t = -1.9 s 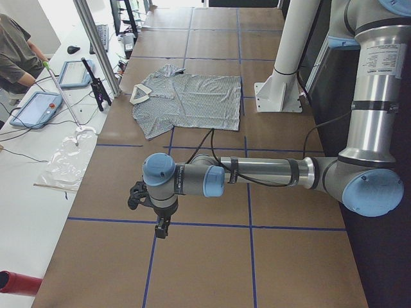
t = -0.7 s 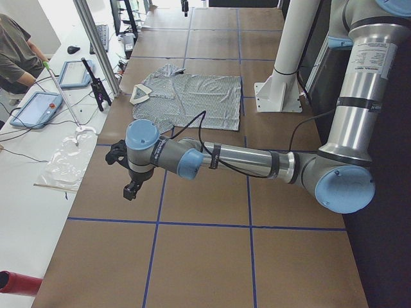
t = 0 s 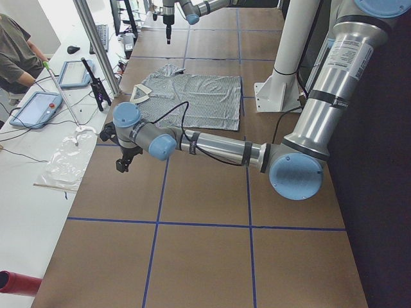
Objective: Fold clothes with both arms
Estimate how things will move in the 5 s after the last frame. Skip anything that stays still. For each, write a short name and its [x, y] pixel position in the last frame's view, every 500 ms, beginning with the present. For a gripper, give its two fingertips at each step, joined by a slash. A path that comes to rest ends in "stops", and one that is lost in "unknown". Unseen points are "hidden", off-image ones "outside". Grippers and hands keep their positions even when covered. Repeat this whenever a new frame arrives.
robot's left gripper: [127, 170]/[141, 154] [127, 156]/[139, 140] [127, 154]/[139, 139] [127, 154]/[139, 138] [127, 154]/[139, 138] [127, 154]/[139, 138] [127, 154]/[138, 138] [127, 154]/[138, 138] [127, 153]/[138, 138] [126, 150]/[137, 134] [134, 137]/[142, 122]
robot's right gripper: [169, 45]/[170, 40] [168, 61]/[168, 56] [169, 66]/[169, 59] [170, 68]/[170, 62] [170, 67]/[170, 63] [169, 67]/[169, 65] [166, 66]/[166, 66] [166, 66]/[166, 66] [164, 78]/[164, 78] [161, 81]/[161, 78] [164, 78]/[165, 70]

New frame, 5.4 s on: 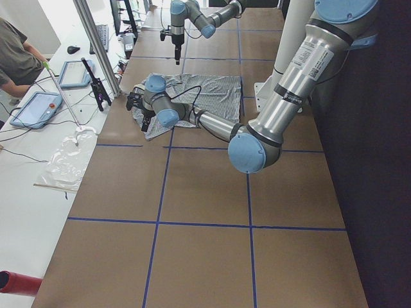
robot's left gripper: [145, 131]/[148, 117] [148, 142]/[149, 128] [149, 143]/[150, 131] [149, 142]/[150, 134] [148, 135]/[149, 133] [149, 115]/[149, 114] [155, 100]/[155, 100] [157, 100]/[156, 95] [167, 105]/[167, 92] [180, 113]/[182, 100] [182, 115]/[185, 102]
robot's right gripper: [179, 65]/[180, 58] [182, 62]/[184, 55] [182, 62]/[184, 55] [182, 62]/[184, 56] [182, 62]/[184, 56] [183, 63]/[185, 56] [183, 63]/[185, 57] [183, 63]/[185, 57] [190, 64]/[192, 58] [219, 75]/[222, 68] [232, 79]/[234, 73]

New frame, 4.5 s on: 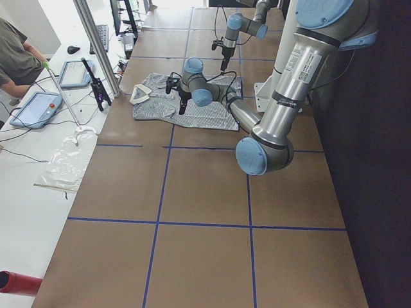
robot's left gripper: [180, 114]/[183, 101] [182, 115]/[185, 102] [182, 115]/[185, 102] [182, 115]/[185, 102] [182, 114]/[185, 101] [182, 114]/[185, 101] [184, 116]/[186, 102] [214, 123]/[210, 110] [238, 132]/[231, 121] [242, 133]/[235, 122] [242, 131]/[236, 121]
robot's right gripper: [221, 75]/[224, 69] [232, 80]/[234, 73] [234, 81]/[236, 74] [235, 81]/[237, 75] [236, 81]/[238, 76] [237, 79]/[237, 79] [237, 78]/[237, 78] [234, 75]/[234, 75] [233, 73]/[233, 73] stops

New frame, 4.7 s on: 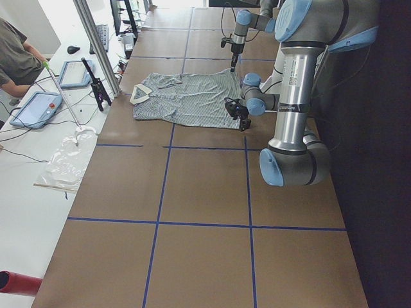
striped polo shirt: [189, 99] [189, 99] [189, 99] [189, 99] [195, 97] [201, 95] [205, 94] [200, 95] [195, 96] [191, 96] [187, 96]
robot's left gripper: [242, 131]/[235, 121] [242, 132]/[236, 122] [240, 131]/[237, 125] [239, 128]/[238, 126] [239, 125]/[239, 125] [245, 114]/[245, 114] [262, 101]/[262, 101] [253, 98]/[253, 98] [218, 102]/[218, 101] [190, 108]/[190, 107] [175, 114]/[175, 114]
robot's right gripper: [232, 72]/[232, 72] [232, 72]/[232, 72] [232, 72]/[232, 72] [232, 72]/[232, 71] [232, 71]/[232, 71] [238, 65]/[238, 65] [251, 55]/[251, 55] [237, 55]/[237, 55] [207, 56]/[207, 56] [183, 61]/[183, 61] [167, 68]/[167, 67]

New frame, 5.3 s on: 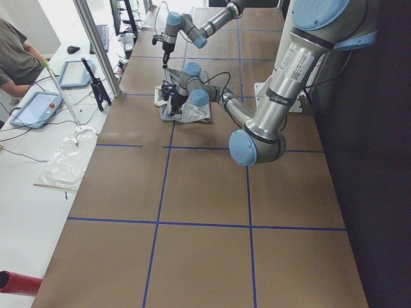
robot's left gripper: [172, 115]/[172, 115] [168, 118]/[167, 118] [165, 118]/[165, 118] [163, 119]/[163, 119] [163, 117]/[163, 116] [164, 117]/[163, 112] [166, 118]/[164, 106] [170, 111]/[167, 98] stops
robot's right gripper: [165, 69]/[165, 68] [165, 69]/[165, 69] [165, 70]/[165, 69] [165, 70]/[165, 70] [165, 70]/[165, 70] [164, 71]/[165, 68] [170, 70]/[172, 64] [189, 71]/[191, 66] [197, 74]/[199, 69] [200, 76]/[201, 70] [201, 76]/[202, 74]

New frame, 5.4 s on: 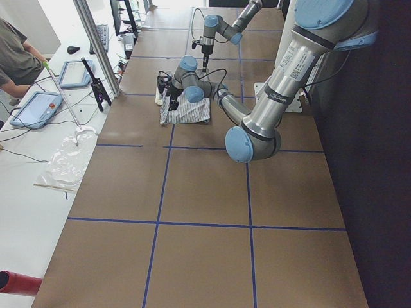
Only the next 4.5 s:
striped polo shirt: [185, 98] [199, 88] [211, 82] [220, 80] [219, 80] [218, 80] [218, 80] [218, 80] [216, 82] [210, 88]
robot's left gripper: [170, 110]/[168, 97] [172, 109]/[169, 96] [174, 106]/[173, 93] [180, 106]/[178, 92] [205, 107]/[201, 95] [222, 109]/[216, 98] [225, 110]/[220, 101] [222, 108]/[221, 105] [216, 106]/[216, 106] [192, 110]/[191, 110]
robot's right gripper: [204, 73]/[204, 72] [219, 66]/[219, 66] [244, 62]/[244, 61] [249, 63]/[248, 61] [235, 61]/[233, 58] [228, 59]/[227, 56] stops

